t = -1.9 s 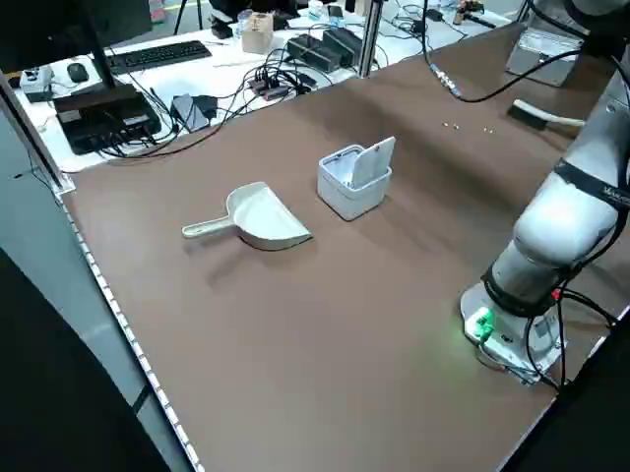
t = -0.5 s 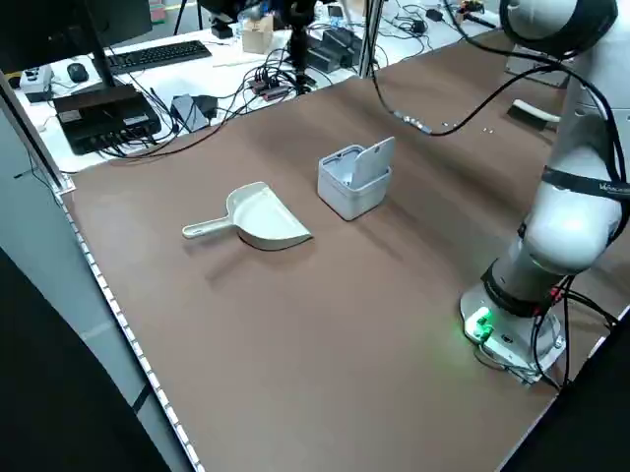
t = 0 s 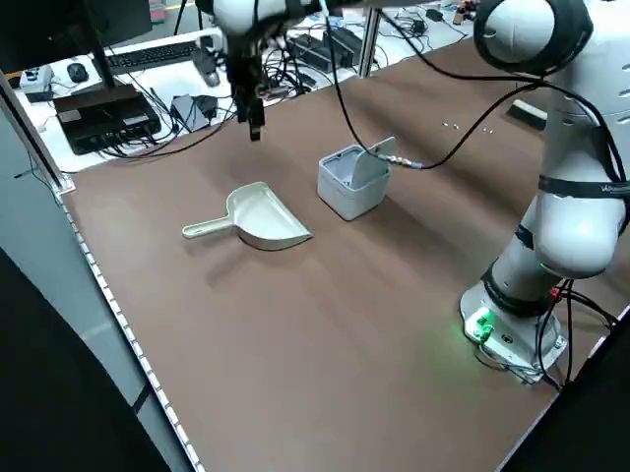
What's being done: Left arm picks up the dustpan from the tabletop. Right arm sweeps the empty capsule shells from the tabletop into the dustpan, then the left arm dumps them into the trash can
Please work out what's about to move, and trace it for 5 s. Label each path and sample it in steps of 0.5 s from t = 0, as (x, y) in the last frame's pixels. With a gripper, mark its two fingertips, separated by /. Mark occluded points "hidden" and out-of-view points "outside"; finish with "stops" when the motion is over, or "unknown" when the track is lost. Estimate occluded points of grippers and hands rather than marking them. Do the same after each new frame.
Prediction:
white dustpan: (256, 218) (256, 218) (256, 218) (256, 218) (256, 218) (253, 212) (249, 202) (268, 173) (303, 132) (338, 92) (353, 95)
left gripper: (256, 140)/(243, 121) (239, 191)/(223, 169) (223, 237)/(206, 213) (220, 249)/(204, 223) (212, 245)/(204, 229) (205, 234)/(201, 223) (198, 220)/(195, 209) (218, 189)/(216, 178) (256, 146)/(253, 136) (293, 103)/(291, 93) (310, 106)/(307, 96)
right gripper: outside outside outside outside outside outside (565, 91)/(571, 76) (564, 97)/(570, 81) (563, 105)/(569, 89) (562, 113)/(568, 98) (562, 119)/(569, 103)

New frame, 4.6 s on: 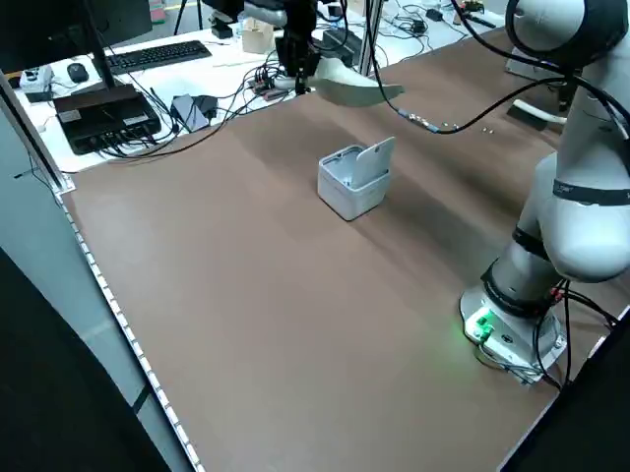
white dustpan: (345, 84) (354, 98) (363, 112) (372, 123) (382, 131) (393, 136) (404, 138) (416, 140) (431, 140) (445, 139) (447, 138)
white hand brush: (542, 116) (542, 116) (542, 116) (542, 116) (542, 117) (542, 117) (540, 116) (537, 115) (535, 110) (530, 103) (525, 108)
left gripper: (300, 94)/(298, 85) (312, 109)/(310, 99) (324, 123)/(321, 114) (337, 134)/(333, 125) (351, 138)/(347, 130) (365, 140)/(361, 132) (378, 140)/(374, 132) (391, 139)/(387, 131) (406, 139)/(402, 131) (421, 139)/(417, 131) (422, 139)/(418, 131)
right gripper: (562, 115)/(568, 99) (562, 120)/(569, 104) (563, 125)/(569, 110) (563, 128)/(569, 114) (563, 127)/(567, 117) (563, 127)/(565, 119) (561, 126)/(564, 119) (559, 126)/(562, 118) (555, 121)/(558, 113) (550, 115)/(553, 107) (543, 121)/(546, 113)

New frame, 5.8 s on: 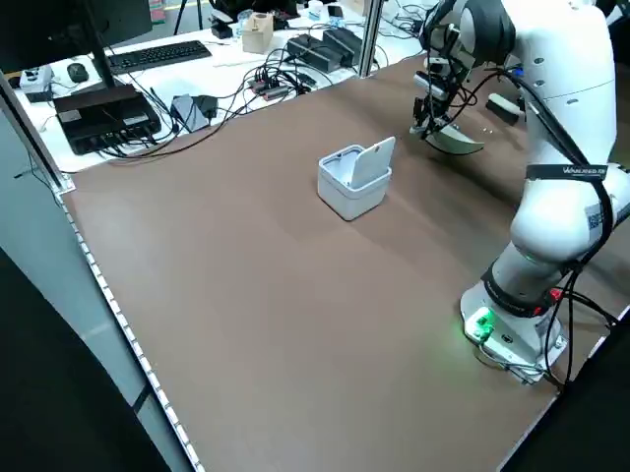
white hand brush: (516, 115) (509, 118) (502, 121) (495, 124) (488, 124) (482, 124) (481, 129) (479, 131) (477, 132) (475, 131) (474, 128)
right gripper: (532, 130)/(534, 122) (522, 132)/(526, 124) (513, 135)/(517, 127) (505, 137)/(509, 129) (498, 136)/(502, 128) (491, 136)/(495, 128) (490, 140)/(494, 132) (488, 143)/(493, 135) (486, 145)/(491, 137) (484, 143)/(489, 135) (484, 137)/(488, 129)

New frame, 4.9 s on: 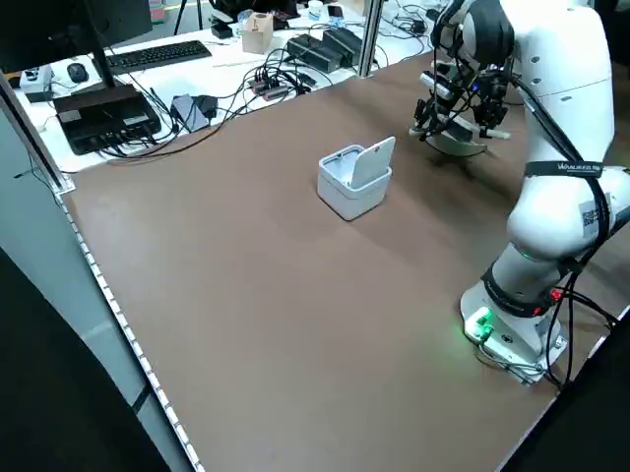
white dustpan: (450, 137) (450, 137) (449, 137) (448, 136) (445, 136) (443, 135) (443, 110) (443, 83) (436, 42) (414, 21) (398, 13)
white hand brush: (474, 128) (477, 126) (480, 122) (483, 111) (486, 95) (488, 80) hidden hidden hidden hidden hidden
left gripper: (422, 141)/(418, 132) (422, 141)/(418, 132) (422, 140)/(418, 131) (420, 139)/(416, 130) (418, 138)/(414, 130) (416, 138)/(413, 129) (415, 121)/(410, 113) (413, 103)/(407, 95) (407, 64)/(400, 57) (386, 49)/(379, 43) (365, 43)/(359, 37)
right gripper: (483, 138)/(487, 130) (488, 134)/(491, 126) (491, 128)/(493, 120) (494, 116)/(496, 107) (498, 101)/(500, 92) (502, 85)/(504, 76) (515, 74)/(518, 66) (530, 65)/(533, 57) (543, 69)/(546, 61) (553, 86)/(556, 78) (559, 102)/(562, 94)

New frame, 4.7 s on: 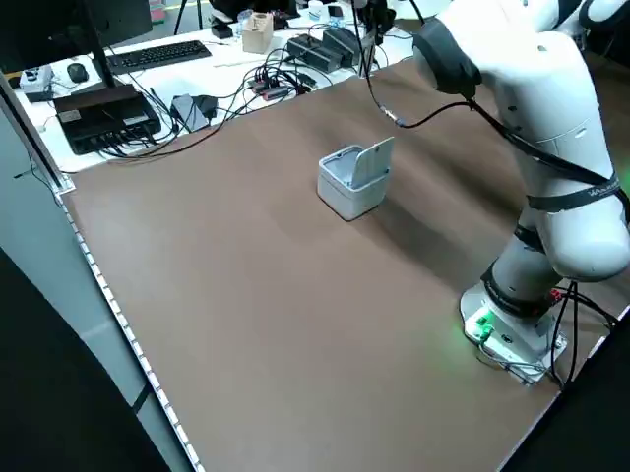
white dustpan: (407, 14) (394, 13) (381, 12) (370, 18) (359, 25) (349, 33) (340, 57) (331, 81) (324, 93) (319, 99) (320, 101)
left gripper: (379, 44)/(372, 38) (359, 42)/(352, 36) (338, 41)/(332, 34) (323, 46)/(318, 39) (307, 52)/(303, 45) (293, 59)/(290, 51) (281, 68)/(280, 60) (269, 77)/(270, 69) (267, 77)/(271, 69) (271, 72)/(277, 65) (275, 70)/(282, 63)
right gripper: (556, 91)/(559, 84) (560, 107)/(563, 99) (564, 122)/(567, 114) (562, 125)/(566, 114) (558, 125)/(563, 112) (554, 124)/(561, 108) (554, 89)/(563, 78) (553, 55)/(564, 48) outside outside outside

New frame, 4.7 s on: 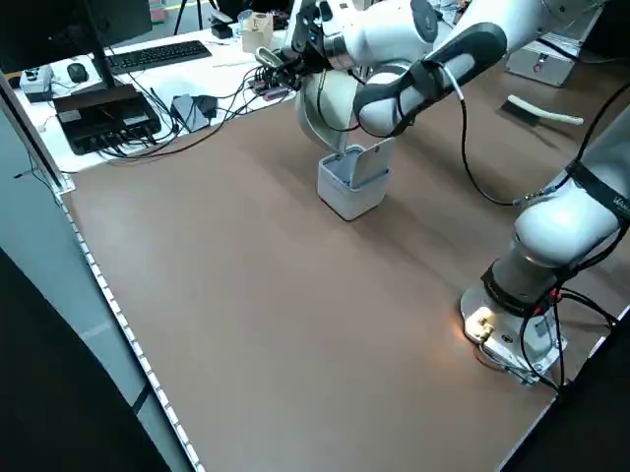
white dustpan: (317, 101) (322, 101) (326, 101) (332, 100) (335, 97) (338, 93) (327, 85) (313, 76) (305, 66) (296, 56) (288, 45)
left gripper: (273, 71)/(279, 64) (277, 69)/(283, 62) (281, 67)/(288, 60) (287, 63)/(295, 55) (292, 58)/(300, 50) (296, 52)/(305, 45) (280, 47)/(288, 40) (258, 43)/(265, 35) (246, 45)/(251, 36) (235, 48)/(237, 38) (223, 51)/(223, 39)

